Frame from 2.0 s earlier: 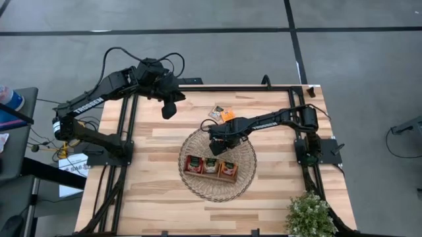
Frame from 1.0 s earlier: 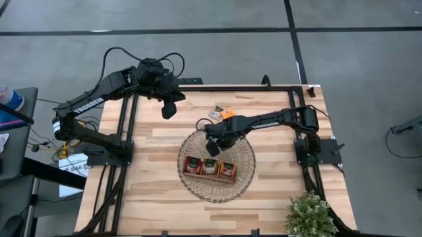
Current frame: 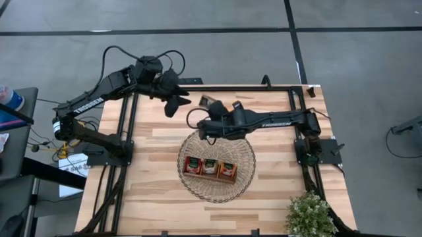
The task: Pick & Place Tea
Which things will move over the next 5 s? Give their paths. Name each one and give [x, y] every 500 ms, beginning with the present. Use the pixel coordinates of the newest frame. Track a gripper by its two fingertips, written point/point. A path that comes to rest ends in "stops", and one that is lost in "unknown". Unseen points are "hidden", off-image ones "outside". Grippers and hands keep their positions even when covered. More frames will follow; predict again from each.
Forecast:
brown tea packet: [208, 103] [206, 93] [203, 94] [201, 95] [197, 102] [195, 117] [201, 135] [207, 154] [209, 162] [210, 163] hidden
robot's left gripper: [189, 95]/[191, 102] [193, 90]/[194, 97] [195, 91]/[195, 99] [195, 95]/[195, 99] [192, 102]/[192, 102] [186, 122]/[186, 123] [200, 151]/[200, 151] [203, 159]/[203, 159] [206, 162]/[206, 162] [203, 161]/[203, 161] [204, 167]/[204, 167]
robot's right gripper: [215, 111]/[215, 111] [212, 100]/[212, 100] [207, 102]/[207, 102] [204, 101]/[204, 101] [202, 108]/[203, 107] [222, 131]/[229, 123] [238, 156]/[242, 150] [241, 156]/[241, 155] [239, 152]/[239, 152] stops

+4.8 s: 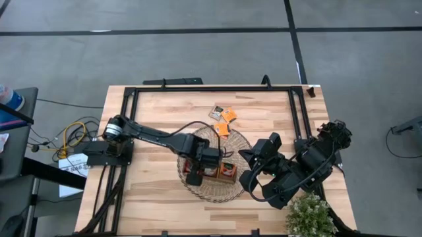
robot's left gripper: [202, 166]/[202, 166] [203, 167]/[203, 167] [205, 168]/[205, 168] [206, 171]/[206, 171] [208, 169]/[206, 172] [213, 147]/[211, 154] [214, 119]/[213, 126] [213, 97]/[218, 102] [211, 101]/[216, 106] [212, 108]/[218, 112] [212, 107]/[218, 111]
robot's right gripper: [239, 152]/[239, 152] [239, 152]/[239, 152] [239, 152]/[239, 152] [239, 152]/[239, 152] [239, 152]/[239, 152] [239, 152]/[239, 152] [239, 152]/[239, 152] [234, 140]/[234, 140] [228, 131]/[228, 131] stops

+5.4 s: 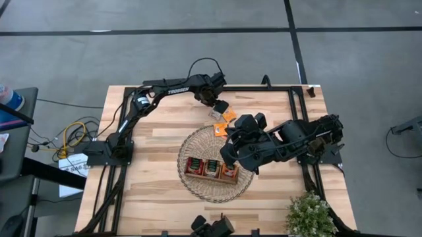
robot's left gripper: [213, 106]/[219, 110] [215, 96]/[219, 99] [200, 94]/[200, 94] [172, 107]/[172, 107] [159, 115]/[159, 115] [155, 116]/[155, 116] [167, 108]/[167, 108] [182, 91]/[186, 94] [196, 97]/[202, 99] [206, 102]/[213, 105] [208, 111]/[215, 114]
robot's right gripper: [226, 130]/[226, 130] [230, 129]/[230, 129] [232, 125]/[232, 125] [221, 103]/[224, 100] [210, 102]/[215, 98] [214, 111]/[220, 107] [215, 109]/[220, 103] [218, 98]/[223, 91] [220, 107]/[225, 99] [217, 115]/[223, 107] [215, 115]/[221, 107]

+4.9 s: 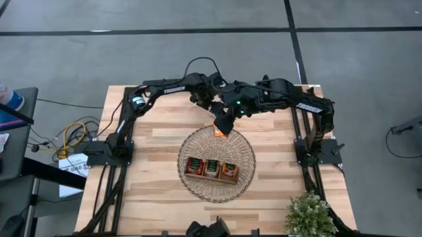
robot's left gripper: [208, 110]/[215, 113] [209, 111]/[216, 114] [211, 112]/[215, 114] [205, 110]/[205, 110] [209, 98]/[209, 98] [194, 94]/[194, 94] [168, 89]/[168, 89] [166, 92]/[166, 92] [166, 91]/[166, 91] [168, 90]/[168, 90] [173, 93]/[173, 93]
robot's right gripper: [215, 115]/[221, 107] [211, 113]/[217, 105] [211, 115]/[217, 106] [213, 114]/[219, 106] [227, 103]/[231, 97] [222, 90]/[224, 89] [214, 103]/[214, 103] [215, 112]/[215, 112] [209, 99]/[209, 99] [211, 91]/[211, 91] [216, 104]/[216, 104]

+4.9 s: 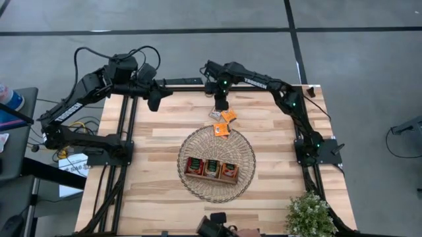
robot's left gripper: [173, 93]/[173, 93] [172, 94]/[172, 94] [172, 95]/[172, 95] [184, 100]/[184, 100] [203, 104]/[203, 104] [217, 108]/[217, 108] [215, 110]/[215, 110] [216, 110]/[216, 110] [216, 111]/[216, 111] [209, 110]/[209, 110] [205, 105]/[205, 105]
robot's right gripper: [215, 101]/[215, 101] [214, 107]/[214, 107] [210, 107]/[210, 107] [213, 112]/[213, 112] [217, 117]/[217, 117] [216, 120]/[216, 120] [217, 123]/[217, 123] stops

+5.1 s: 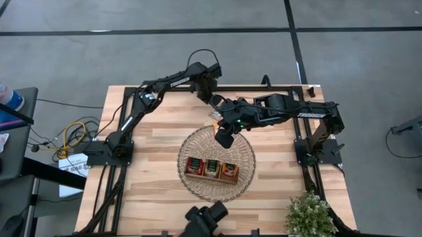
robot's left gripper: [207, 105]/[207, 105] [213, 111]/[213, 111] [210, 111]/[210, 111] [211, 112]/[211, 112] [206, 109]/[206, 109] [213, 112]/[213, 112] [207, 110]/[207, 110] [204, 90]/[204, 90] [190, 67]/[190, 67] [158, 61]/[158, 61] [160, 79]/[160, 79]
robot's right gripper: [218, 124]/[218, 124] [218, 124]/[218, 124] [218, 127]/[218, 127] [218, 127]/[218, 127] [218, 127]/[218, 127] [218, 127]/[218, 127] [218, 127]/[218, 127] [222, 119]/[222, 119] [220, 106]/[220, 106] [218, 88]/[218, 88] [212, 103]/[212, 103]

